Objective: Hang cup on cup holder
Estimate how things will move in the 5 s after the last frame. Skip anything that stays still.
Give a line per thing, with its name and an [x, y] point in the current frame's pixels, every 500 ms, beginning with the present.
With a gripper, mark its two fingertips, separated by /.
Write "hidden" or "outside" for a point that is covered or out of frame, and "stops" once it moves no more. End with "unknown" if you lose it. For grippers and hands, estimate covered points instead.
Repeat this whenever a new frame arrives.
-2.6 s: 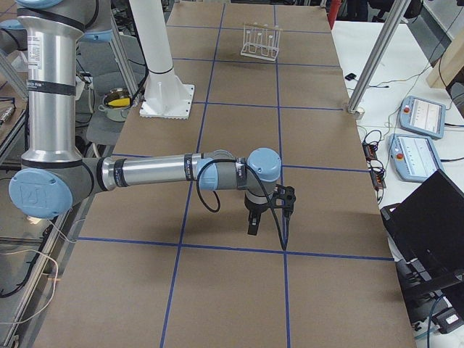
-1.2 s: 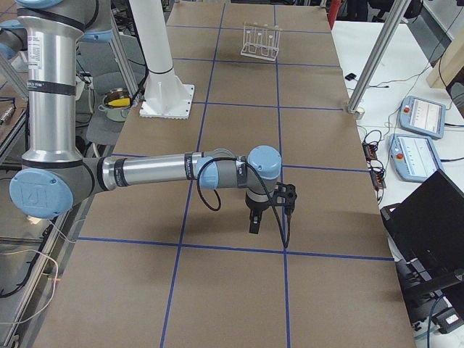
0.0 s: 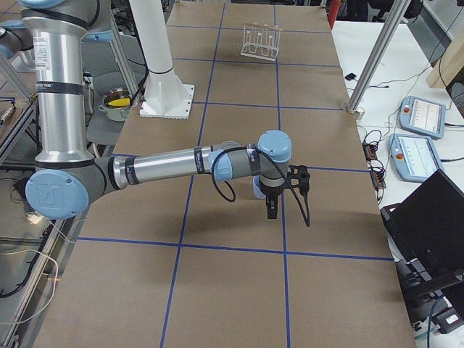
light blue cup: [261, 186] [261, 186] [261, 186] [261, 186] [261, 186] [262, 180] [267, 162] [276, 124] [272, 98] [268, 72] [256, 53]
robot's left gripper: outside outside outside outside outside outside outside outside outside [279, 5]/outside [273, 13]/[277, 1]
robot's right gripper: [270, 191]/[271, 215] [270, 181]/[273, 202] [268, 181]/[271, 201] [267, 181]/[271, 201] [264, 183]/[268, 201] [263, 189]/[264, 191] [269, 169]/[270, 169] [280, 129]/[280, 130] [278, 105]/[278, 106] [269, 82]/[269, 84] [257, 64]/[257, 65]

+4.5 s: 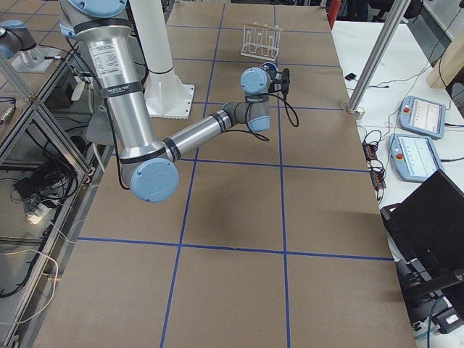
light blue cup: [268, 71] [256, 52] [246, 39] [240, 32] [238, 31] [236, 32] [235, 32] [234, 32] [234, 31] [234, 29] [247, 32]
robot's left gripper: [278, 5]/outside [272, 14]/[277, 2] [255, 29]/[260, 11] [245, 35]/[251, 16] [241, 37]/[247, 18] [239, 38]/[246, 19] [236, 40]/[243, 21] [234, 40]/[241, 22] [234, 37]/[239, 23] [234, 35]/[238, 20] [247, 33]/[250, 19]
robot's right gripper: [268, 82]/[268, 83] [256, 63]/[256, 64] [245, 46]/[244, 47] [240, 42]/[240, 43] [238, 41]/[238, 42] [235, 42]/[235, 43] [234, 41]/[234, 43] [235, 41]/[234, 42] [235, 36]/[235, 47] [249, 36]/[248, 57] [272, 68]/[275, 90]

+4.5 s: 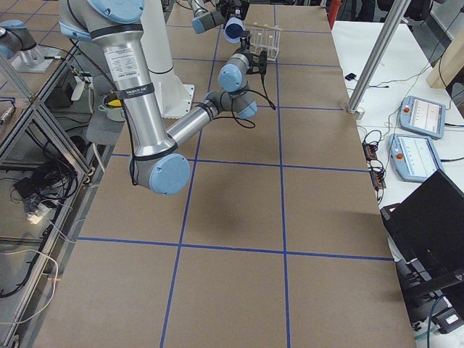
light blue cup: [234, 29] [247, 32] [261, 35] [267, 34] [267, 30] [267, 25] [274, 24] [276, 26] [275, 28] [274, 30] [273, 34]
robot's left gripper: [234, 34]/[239, 20] [247, 33]/[250, 19] [260, 37]/[262, 28] [272, 30]/[273, 29] [270, 21]/[271, 25] [269, 16]/[267, 23] [278, 16]/[276, 24] [282, 20]/[281, 28] [281, 21]/[279, 29] [277, 23]/[275, 30] [277, 23]/[275, 31]
robot's right gripper: [250, 36]/[250, 58] [273, 70]/[276, 92] [288, 118]/[293, 138] [287, 158]/[293, 177] [280, 169]/[285, 189] [277, 175]/[281, 196] [270, 187]/[271, 209] stops

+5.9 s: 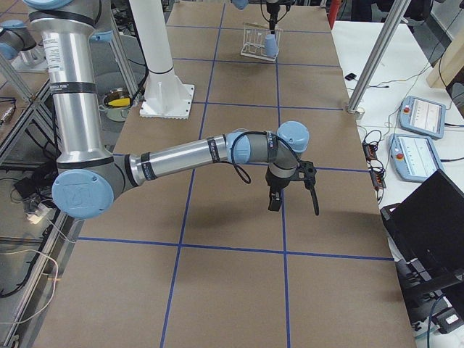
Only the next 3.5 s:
robot's left gripper: [275, 25]/[273, 35] [277, 22]/[274, 31] [282, 4]/[279, 12] outside outside stops
robot's right gripper: [270, 186]/[271, 208] [271, 187]/[271, 210] [271, 188]/[271, 211] [268, 198]/[266, 222] [258, 213]/[253, 237] [253, 218]/[248, 243] stops

